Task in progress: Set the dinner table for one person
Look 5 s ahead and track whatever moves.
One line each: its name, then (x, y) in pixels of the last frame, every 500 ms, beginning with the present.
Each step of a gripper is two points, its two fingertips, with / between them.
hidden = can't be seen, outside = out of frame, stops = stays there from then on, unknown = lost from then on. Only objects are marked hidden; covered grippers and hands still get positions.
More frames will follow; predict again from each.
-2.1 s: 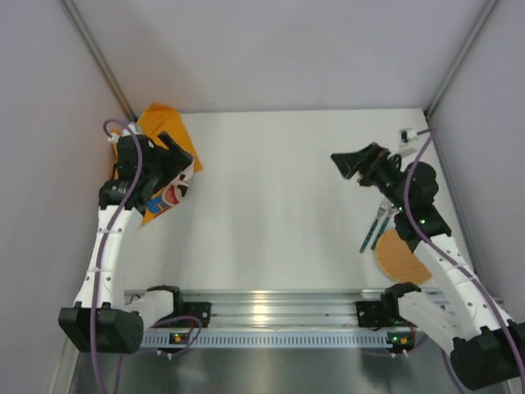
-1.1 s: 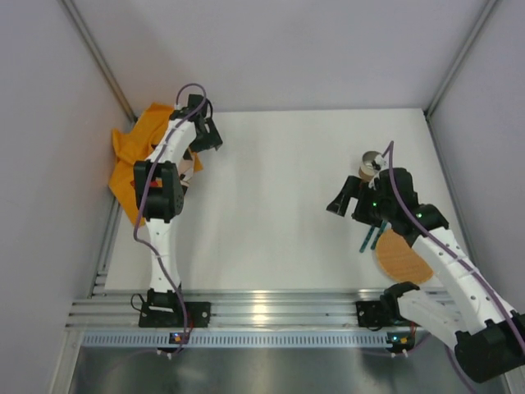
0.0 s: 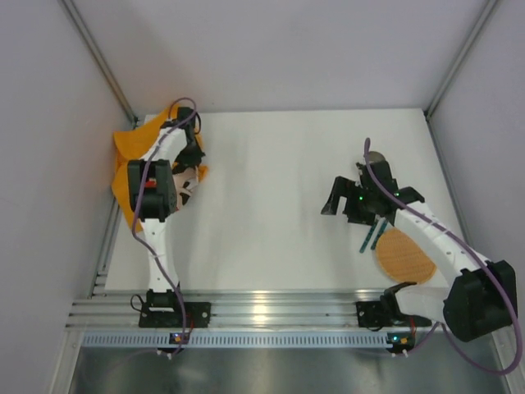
orange Mickey Mouse placemat: (154, 167) (226, 192) (235, 196) (235, 196) (239, 199) (259, 212) (267, 218) stops
metal cup: (372, 165) (372, 165) (372, 165) (372, 165) (372, 165) (372, 165) (372, 165) (372, 165) (371, 164) (364, 161) (322, 158)
robot's left gripper: (198, 168)/(198, 168) (267, 203)/(293, 198) (229, 217)/(257, 209) (193, 237)/(220, 225) (188, 237)/(214, 225) (193, 228)/(219, 219) (200, 211)/(225, 202) (204, 188)/(229, 178) (220, 192)/(242, 182) (216, 190)/(239, 182) (214, 186)/(237, 178)
robot's right gripper: (323, 212)/(348, 219) (330, 223)/(355, 228) (321, 224)/(346, 230) (301, 210)/(319, 216) (303, 213)/(303, 213) (344, 230)/(344, 231) (346, 240)/(360, 243) (368, 169)/(394, 179) (374, 165)/(394, 174) (378, 169)/(379, 170) (334, 162)/(336, 162)

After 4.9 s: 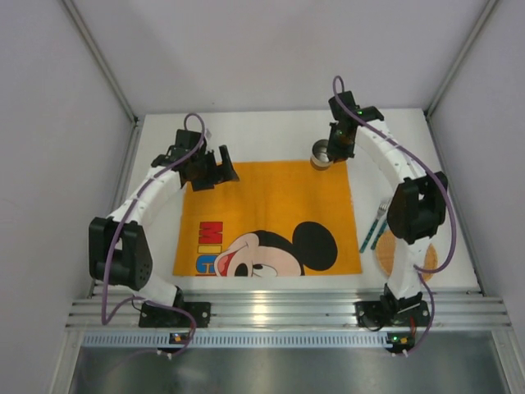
metal cup: (322, 154) (326, 178) (328, 184) (340, 199) (340, 199) (334, 192) (330, 185) stops
fork with green handle: (374, 224) (374, 224) (374, 224) (374, 224) (374, 224) (374, 224) (374, 224) (374, 224) (374, 224) (374, 225) (375, 208)
robot's left gripper: (214, 186)/(238, 179) (210, 186)/(234, 179) (214, 190)/(238, 183) (229, 193)/(253, 189) (225, 198)/(250, 195) (223, 199)/(248, 196) (221, 201)/(246, 198) (225, 202)/(249, 198) (225, 202)/(250, 198) (223, 200)/(248, 196) (246, 189)/(273, 191)
robot's right gripper: (333, 161)/(335, 161) (332, 183)/(334, 183) (350, 188)/(370, 192) (370, 203)/(388, 209) (361, 218)/(362, 219) (344, 203)/(345, 203) (349, 195)/(352, 196) (372, 206)/(380, 209) (372, 221)/(380, 224) (375, 225)/(376, 225) (380, 196)/(381, 196)

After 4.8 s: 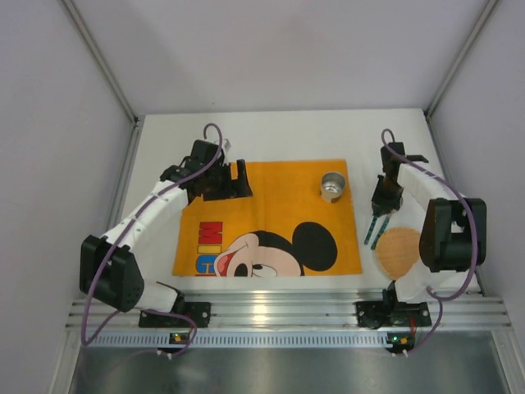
fork with green handle: (376, 215) (374, 195) (370, 199) (368, 202) (367, 207) hidden hidden hidden (226, 218) stops
robot's left gripper: (226, 197)/(252, 194) (299, 200)/(327, 209) (348, 241)/(374, 258) (342, 241)/(362, 254) (341, 238)/(354, 247) (343, 240)/(346, 241) (324, 236)/(327, 238) (225, 232)/(228, 232) (223, 238)/(226, 238) (209, 234)/(236, 232) (211, 202)/(239, 200)
robot's right gripper: (378, 214)/(379, 215) (374, 194)/(376, 194) (369, 208)/(370, 209) (368, 212)/(370, 213) (364, 220)/(366, 221) (352, 216)/(370, 226) (344, 197)/(370, 209) (344, 207)/(370, 220) (348, 202)/(374, 216) (376, 185)/(399, 202) (382, 206)/(399, 216)

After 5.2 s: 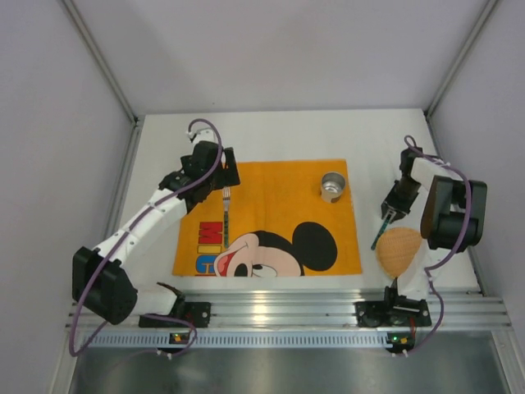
spoon with green handle: (386, 222) (385, 208) (331, 176) (306, 212) stops
round woven plate: (406, 256) (406, 256) (406, 256) (406, 256) (406, 256) (406, 256) (406, 256) (406, 256) (406, 255) (409, 249) (394, 214)
robot's left gripper: (205, 180)/(233, 175) (209, 184)/(235, 177) (202, 192)/(229, 181) (177, 211)/(205, 199) (178, 216)/(207, 207) (182, 217)/(211, 211) (186, 226)/(214, 221) stops
robot's right gripper: (385, 219)/(391, 222) (388, 204)/(389, 204) (325, 172)/(326, 172) (306, 207)/(308, 207) (303, 209)/(304, 209) (299, 211)/(308, 210) (334, 222)/(351, 224) (373, 237)/(388, 239) (381, 242)/(388, 242) (387, 243)/(391, 243) (384, 200)/(384, 200)

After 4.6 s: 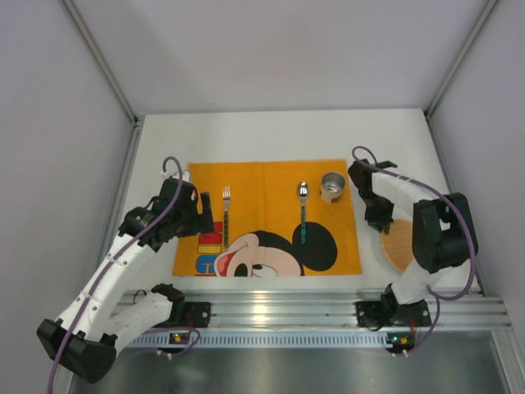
round woven plate: (409, 247) (388, 202) (355, 180) (303, 195) (270, 206) (268, 211) stops
robot's left gripper: (184, 229)/(212, 225) (184, 226)/(212, 222) (181, 225)/(210, 219) (172, 231)/(202, 222) (163, 241)/(192, 231) (159, 240)/(188, 228) (159, 239)/(188, 228) (162, 236)/(193, 226) (165, 209)/(198, 204) (181, 203)/(209, 206) (177, 199)/(203, 198)
robot's right gripper: (385, 231)/(388, 232) (382, 190)/(382, 190) (337, 152)/(337, 153) (269, 188)/(269, 188) (255, 195)/(256, 195) (242, 208)/(243, 208) (242, 224)/(246, 223) (237, 197)/(265, 192) (307, 240)/(331, 228) (322, 237)/(347, 225) (303, 226)/(332, 211)

